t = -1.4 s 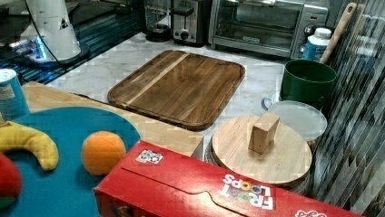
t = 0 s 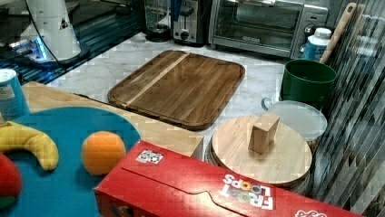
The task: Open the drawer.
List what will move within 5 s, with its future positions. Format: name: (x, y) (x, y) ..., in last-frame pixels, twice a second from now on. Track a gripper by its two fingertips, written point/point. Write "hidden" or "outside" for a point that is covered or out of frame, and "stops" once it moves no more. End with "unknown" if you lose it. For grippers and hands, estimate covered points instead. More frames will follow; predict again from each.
black robot gripper: (176, 22)/(193, 14) (168, 41)/(186, 33) (160, 59)/(180, 50) (152, 75)/(175, 64) (144, 92)/(169, 79) (138, 104)/(162, 91) (133, 114)/(157, 100) (130, 119)/(155, 105) (126, 124)/(152, 110) (128, 125)/(153, 111) (131, 122)/(156, 109)

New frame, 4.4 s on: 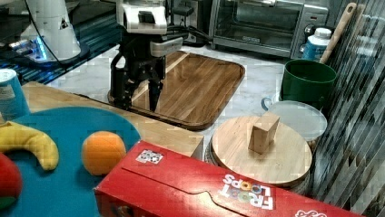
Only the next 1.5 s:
wooden drawer with black handle: (98, 147) (99, 146) (116, 131) (138, 112)
black robot gripper: (128, 125)/(153, 111) (130, 123)/(156, 110) (146, 109)/(168, 97) (165, 92)/(183, 82)

